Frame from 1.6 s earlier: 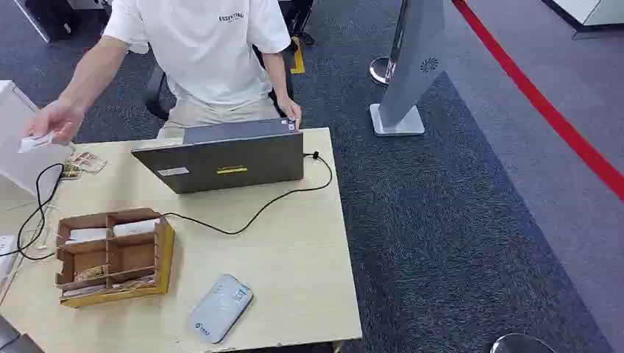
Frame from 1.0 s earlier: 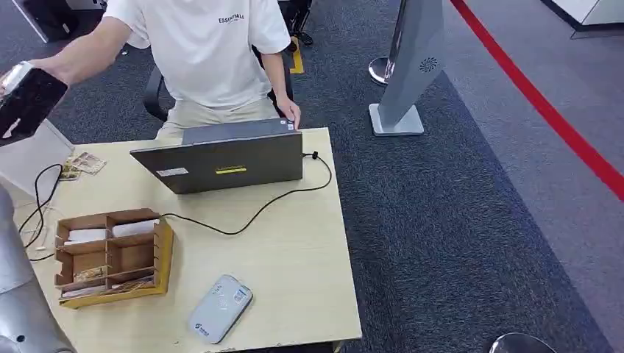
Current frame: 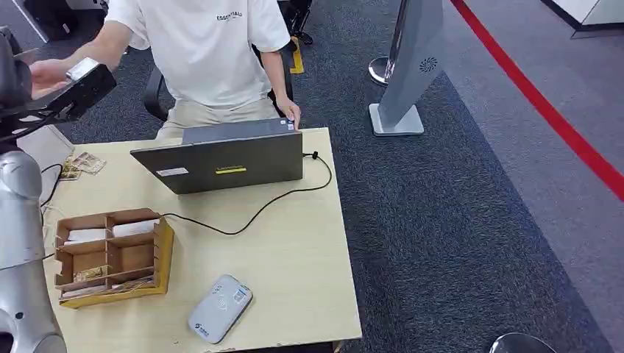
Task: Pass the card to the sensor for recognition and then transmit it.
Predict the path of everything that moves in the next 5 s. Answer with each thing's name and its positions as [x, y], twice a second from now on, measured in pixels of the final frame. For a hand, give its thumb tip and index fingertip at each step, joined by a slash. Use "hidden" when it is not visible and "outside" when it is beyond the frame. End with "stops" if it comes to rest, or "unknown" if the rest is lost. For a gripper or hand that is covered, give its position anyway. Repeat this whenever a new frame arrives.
white card: hidden hidden [184, 236] [198, 258] [216, 286] [176, 246] [98, 161] [48, 94] [96, 141] [143, 165] [143, 167]
robot hand: [21, 60]/[8, 31] [95, 146]/[87, 123] [169, 231]/[166, 214] [198, 268]/[196, 252] [216, 293]/[213, 278] [177, 254]/[172, 238] [99, 172]/[92, 156] [46, 94]/[32, 64] [84, 128]/[54, 55] [147, 214]/[124, 152] [181, 275]/[175, 216]
human hand on the left: [23, 70]/[25, 88] [76, 114]/[73, 128] [128, 157]/[121, 168] [139, 182]/[118, 193] [140, 202]/[103, 215] [134, 191]/[94, 201] [123, 157]/[90, 162] [52, 100]/[47, 110] [107, 140]/[100, 144] [159, 142]/[149, 151] [176, 129]/[172, 136]
human hand on the right: [290, 118]/[296, 130] [289, 118]/[296, 129] [289, 117]/[296, 129] [277, 106]/[284, 116] [262, 92]/[268, 101] [257, 86]/[261, 94] [257, 86]/[261, 94] [254, 93]/[259, 98] [253, 92]/[258, 98] [252, 85]/[257, 94] [254, 77]/[260, 88]

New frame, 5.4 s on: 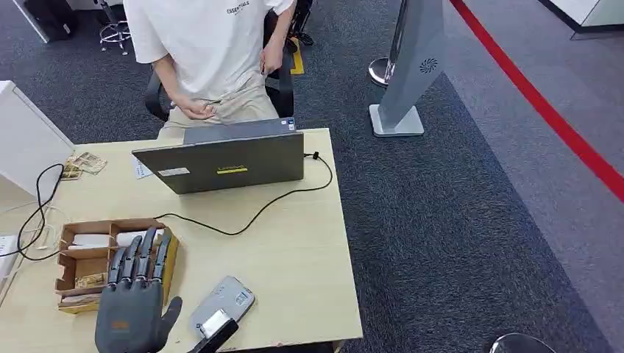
yellow cardboard box with compartments: [116, 264] [116, 264] [116, 264] [116, 264] [116, 264] [116, 264] [116, 264] [116, 264] [116, 264] [98, 291] [95, 298]
cardboard divider strip: [104, 286] [104, 286] [104, 286] [104, 286] [104, 286] [104, 286] [104, 286] [104, 286] [104, 286] [111, 310] [112, 310]
black smartphone: hidden [226, 105] [202, 118] [195, 108] [199, 109] [211, 116] [216, 118] stops
robot hand: [177, 298]/[167, 232] [171, 308]/[157, 246] [133, 318]/[104, 258] [105, 323]/[68, 265] [88, 329]/[47, 274] [105, 317]/[67, 265] [120, 312]/[87, 260] [132, 310]/[106, 262] [137, 303]/[126, 279] [139, 296]/[131, 281] [139, 296]/[130, 281]
human hand on the left: [209, 107]/[214, 115] [216, 97]/[216, 104] [200, 114]/[190, 124] [190, 100]/[188, 113] [201, 97]/[191, 111] [206, 104]/[200, 117] [213, 103]/[206, 118] [218, 104]/[208, 118] [215, 103]/[208, 117] [217, 109]/[208, 121] [210, 112]/[207, 121]
human hand on the right: [262, 66]/[265, 75] [218, 84]/[218, 96] [247, 116]/[253, 124] [258, 116]/[264, 124] [254, 115]/[260, 124] [227, 106]/[230, 121] stops

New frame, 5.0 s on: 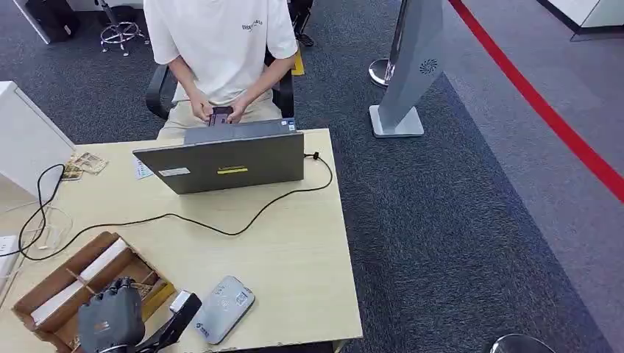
yellow cardboard box with compartments: [95, 298] [95, 298] [95, 298] [95, 297] [100, 265] stops
cardboard divider strip: [112, 310] [90, 252] [55, 156] [38, 124] [35, 126] [39, 129] [47, 128] [112, 156] [115, 149] [116, 152] [117, 133]
robot hand: [139, 296]/[130, 281] [113, 236]/[103, 221] [84, 130]/[71, 110] [68, 95]/[55, 74] [67, 99]/[53, 78] [71, 104]/[54, 70] [72, 111]/[54, 66] [30, 226]/[0, 166] outside outside outside
human hand on the left: [210, 112]/[207, 121] [121, 164]/[105, 182] [102, 230]/[82, 240] [98, 236]/[78, 238] [103, 180]/[78, 189] [91, 147]/[76, 161] [81, 121]/[75, 136] [123, 148]/[106, 153] [125, 141]/[109, 145] [123, 144]/[106, 146] [119, 134]/[106, 142]

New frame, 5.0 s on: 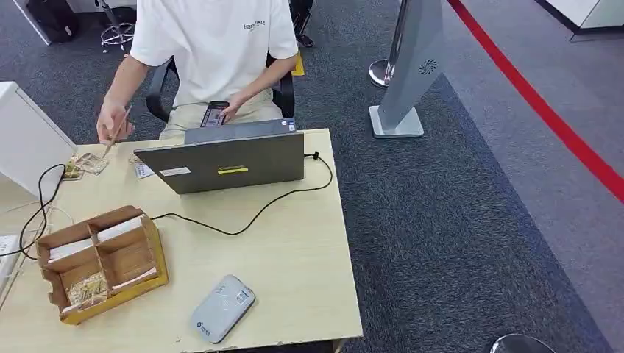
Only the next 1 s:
cardboard divider strip: [117, 133] [80, 141] [82, 234]
black smartphone: [215, 116] [219, 121] [251, 121]
human hand on the left: [119, 134]/[106, 142] [93, 128]/[74, 147] [70, 230]/[70, 241]
human hand on the right: [226, 101]/[221, 115] [229, 107]/[231, 122] [259, 109]/[264, 121]

